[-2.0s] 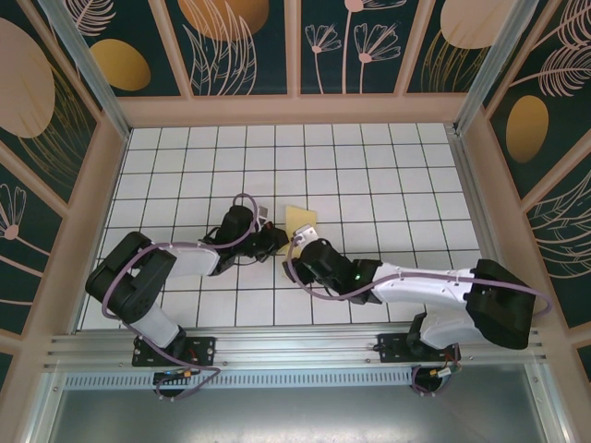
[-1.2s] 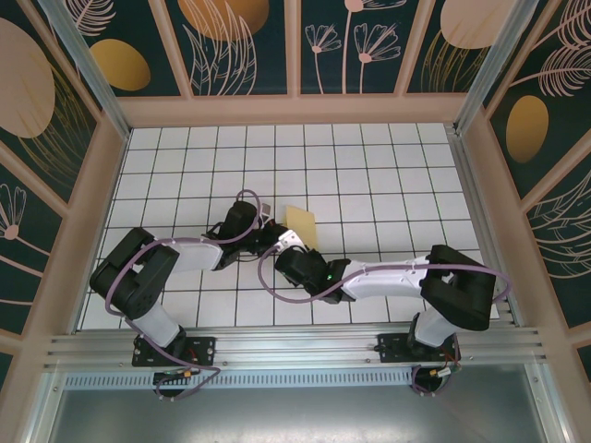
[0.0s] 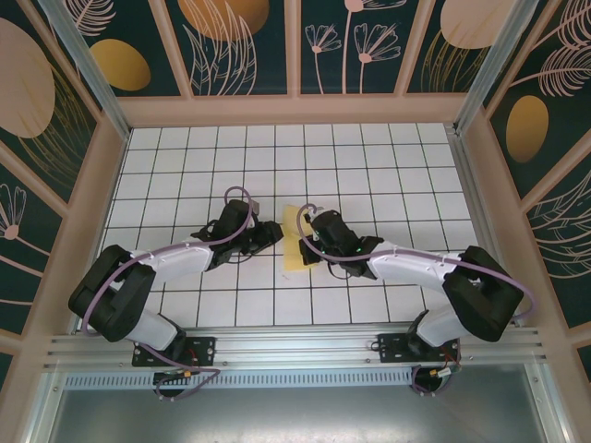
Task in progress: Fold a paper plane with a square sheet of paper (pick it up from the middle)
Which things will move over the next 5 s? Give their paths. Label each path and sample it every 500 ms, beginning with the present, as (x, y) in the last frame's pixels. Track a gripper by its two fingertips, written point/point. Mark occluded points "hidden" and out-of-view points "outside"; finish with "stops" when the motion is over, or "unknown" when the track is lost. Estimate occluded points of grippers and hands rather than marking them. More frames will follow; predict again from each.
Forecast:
yellow folded paper: (298, 238) (299, 239) (301, 240) (301, 240) (301, 239) (301, 238) (301, 237) (296, 240) (290, 245) stops
robot's left gripper: (273, 239)/(281, 233) (277, 242)/(278, 241) (287, 249)/(289, 248) (290, 254)/(291, 254) (289, 255)/(290, 255) (290, 254)/(291, 253) (286, 250)/(293, 249) (263, 229)/(272, 226) (253, 241)/(259, 239) (266, 264)/(269, 262) (273, 269)/(276, 268)
robot's right gripper: (303, 244)/(303, 244) (302, 248)/(303, 248) (307, 249)/(308, 249) (308, 248)/(309, 248) (311, 246)/(312, 246) (309, 243)/(310, 243) (309, 240)/(310, 240) (297, 231)/(298, 231) (286, 241)/(286, 241) (289, 253)/(290, 253) (289, 257)/(290, 257)

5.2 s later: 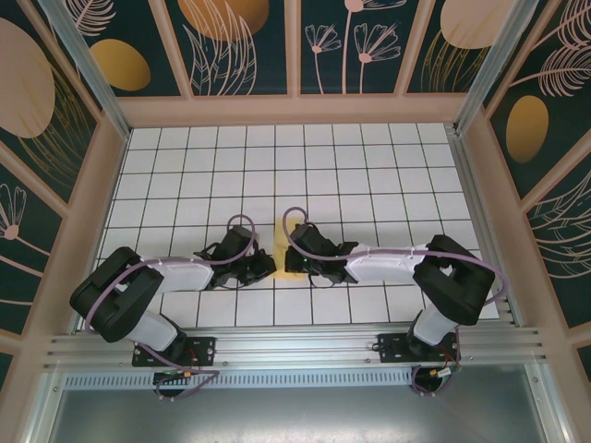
robot's right gripper: (290, 258)/(290, 258) (293, 256)/(294, 256) (298, 252)/(299, 252) (301, 251)/(302, 251) stops

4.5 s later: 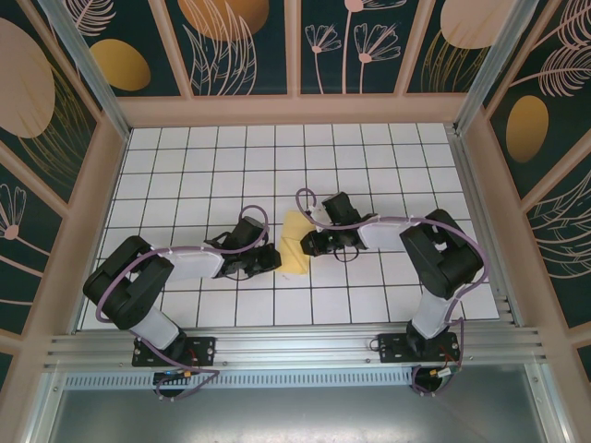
robot's left gripper: (277, 263)/(279, 262) (276, 263)/(279, 262) (274, 262)/(278, 261) (268, 261)/(275, 260) (280, 238)/(285, 236) (290, 240)/(294, 238) (286, 247)/(289, 245) (285, 247)/(289, 246) (287, 243)/(295, 240) (280, 262)/(283, 260) (278, 265)/(281, 264)

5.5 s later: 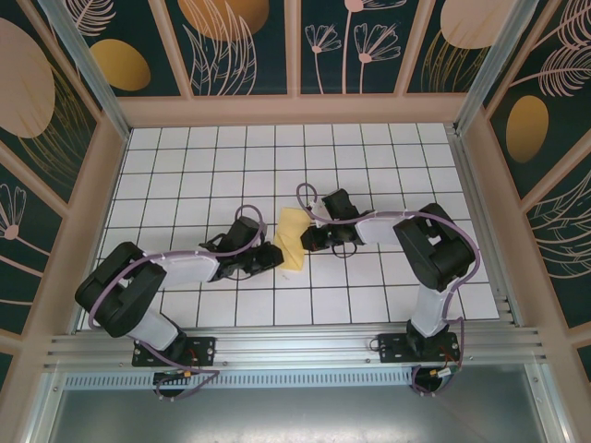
robot's left gripper: (278, 261)/(282, 259) (291, 233)/(294, 232) (285, 244)/(288, 243) (284, 234)/(289, 232) (281, 238)/(285, 236) (282, 237)/(286, 235) (286, 243)/(287, 242) (289, 250)/(291, 249) (288, 250)/(290, 249) (292, 252)/(294, 251) (293, 252)/(295, 251)

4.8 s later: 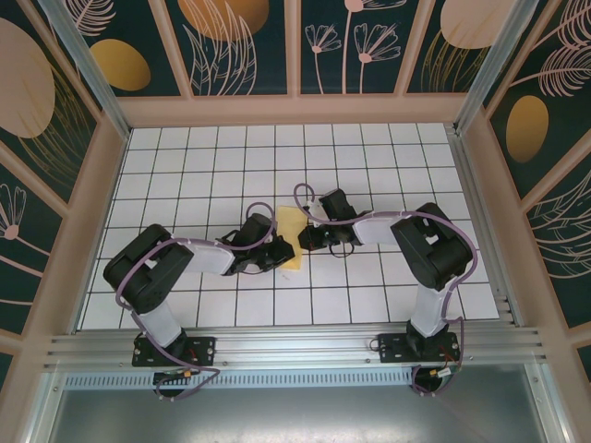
robot's left gripper: (292, 256)/(294, 255) (295, 251)/(297, 250) (297, 260)/(299, 259) (298, 256)/(301, 254) (300, 265)/(302, 264) (296, 244)/(299, 242) (287, 237)/(289, 235) stops
robot's right gripper: (299, 243)/(301, 243) (299, 243)/(300, 243) (299, 243)/(300, 242) (299, 242)/(300, 242) (298, 242)/(299, 242) (298, 242)/(299, 242) (298, 242)/(299, 242) (297, 242)/(299, 242) (298, 234)/(303, 234) (284, 251)/(285, 251) (286, 255)/(287, 255)

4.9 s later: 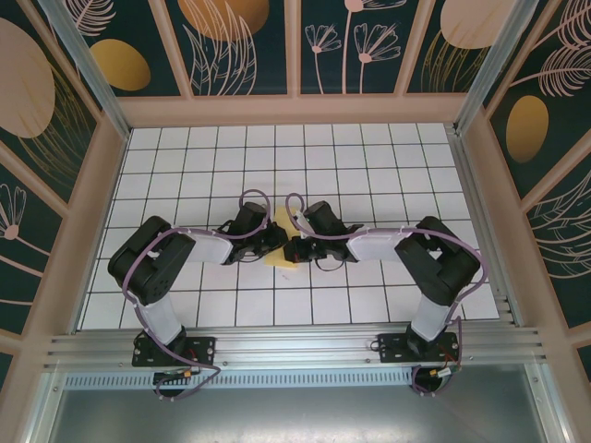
robot's right gripper: (284, 255)/(285, 255) (291, 258)/(291, 258) (287, 258)/(288, 258) (292, 262)/(293, 262) (296, 267)/(297, 267) (293, 260)/(295, 260) stops

